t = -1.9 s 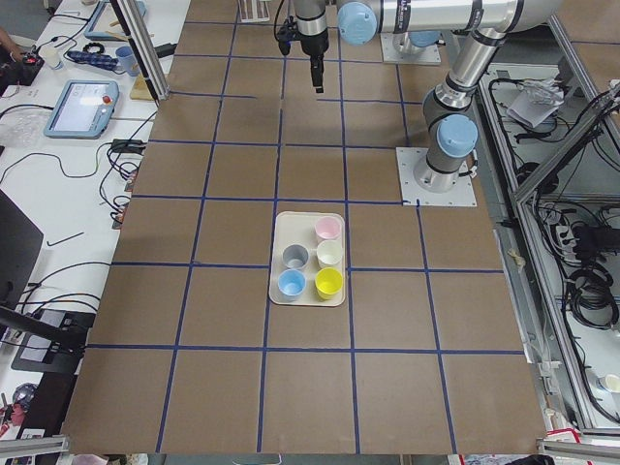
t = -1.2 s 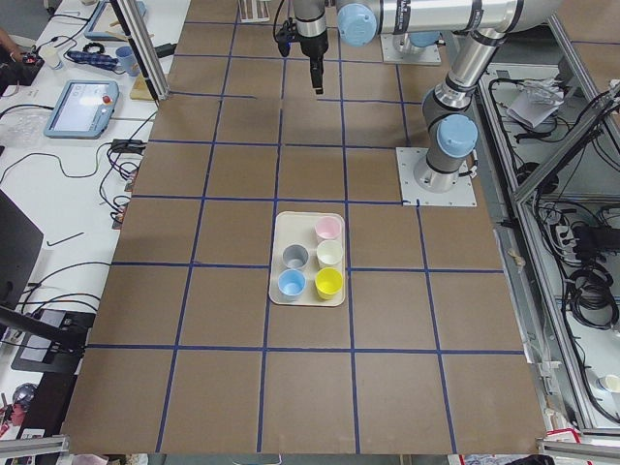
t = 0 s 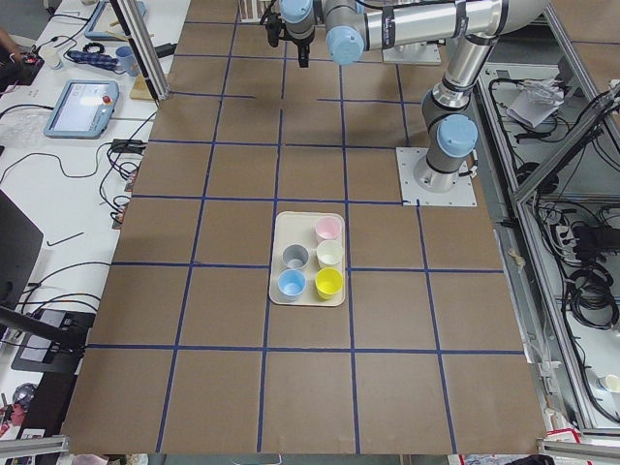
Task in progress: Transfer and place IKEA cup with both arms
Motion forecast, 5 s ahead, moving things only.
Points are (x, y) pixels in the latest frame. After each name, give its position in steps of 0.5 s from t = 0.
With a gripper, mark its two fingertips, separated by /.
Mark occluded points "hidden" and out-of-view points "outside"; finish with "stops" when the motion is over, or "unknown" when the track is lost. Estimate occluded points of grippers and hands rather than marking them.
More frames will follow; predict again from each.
robot's left gripper: (305, 63)/(304, 34) (299, 37)/(296, 6) (297, 19)/outside (296, 4)/outside outside outside stops

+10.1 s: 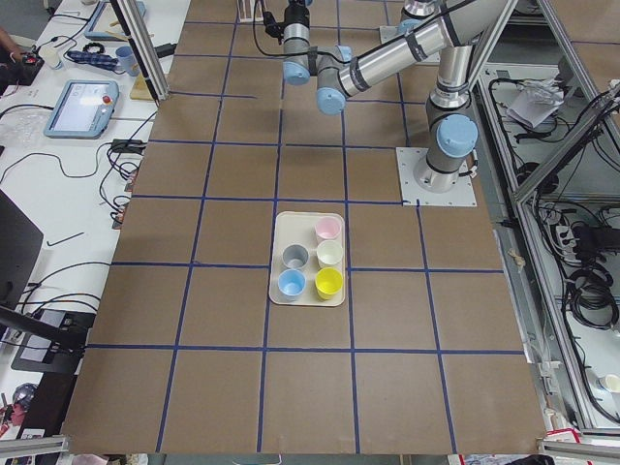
light blue cup: hidden hidden hidden hidden hidden hidden (279, 126) (281, 156) (282, 190) (288, 213) (288, 227)
robot's left gripper: outside outside (262, 3)/(262, 2) (249, 21)/(248, 20) (247, 51)/(247, 50) (268, 87)/(268, 86) (281, 124)/(281, 123) (285, 155)/(286, 154) (286, 191)/(286, 190) (293, 215)/(293, 214) (292, 227)/(292, 227)

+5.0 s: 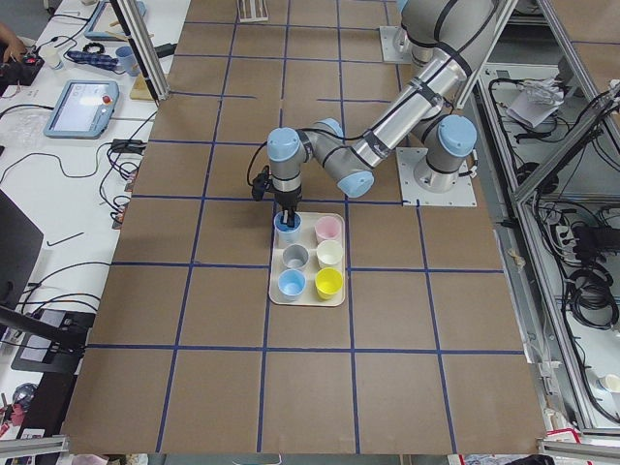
robot's left gripper: (292, 227)/(292, 227) (290, 227)/(290, 226) (293, 225)/(293, 224) (294, 231)/(297, 215) (295, 218)/(299, 195) (290, 169)/(291, 147) (286, 101)/(286, 81) (293, 74)/(296, 54) (303, 73)/(306, 54) (307, 75)/(309, 55) (309, 78)/(312, 59)

